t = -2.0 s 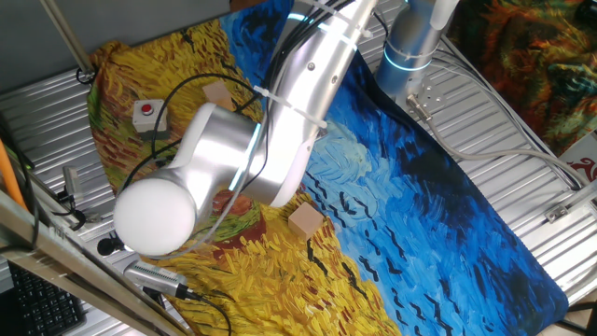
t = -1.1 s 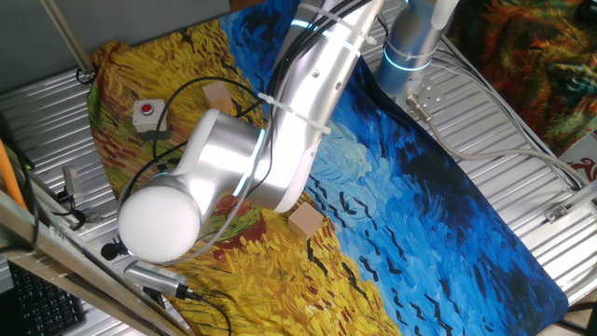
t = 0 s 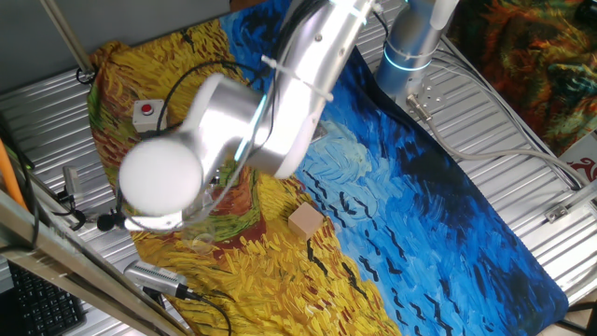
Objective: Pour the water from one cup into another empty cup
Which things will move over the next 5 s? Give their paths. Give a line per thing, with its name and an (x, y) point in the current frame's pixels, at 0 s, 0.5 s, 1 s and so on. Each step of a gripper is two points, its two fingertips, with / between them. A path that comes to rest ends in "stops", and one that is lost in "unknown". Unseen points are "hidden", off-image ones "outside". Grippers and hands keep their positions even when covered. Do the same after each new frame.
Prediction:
clear plastic cup with handle: (196, 203) (192, 197) (189, 191) (185, 187) stops

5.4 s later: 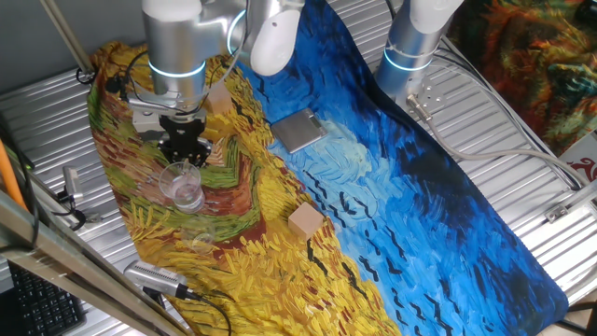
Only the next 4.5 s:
gripper: (192, 175)/(186, 175) (192, 175)/(186, 175) (193, 175)/(185, 174) (198, 175)/(181, 173) (201, 172)/(177, 171) (200, 163)/(176, 163) (205, 147)/(181, 147) (222, 131)/(199, 129) (234, 130)/(215, 123) (234, 130)/(223, 122)

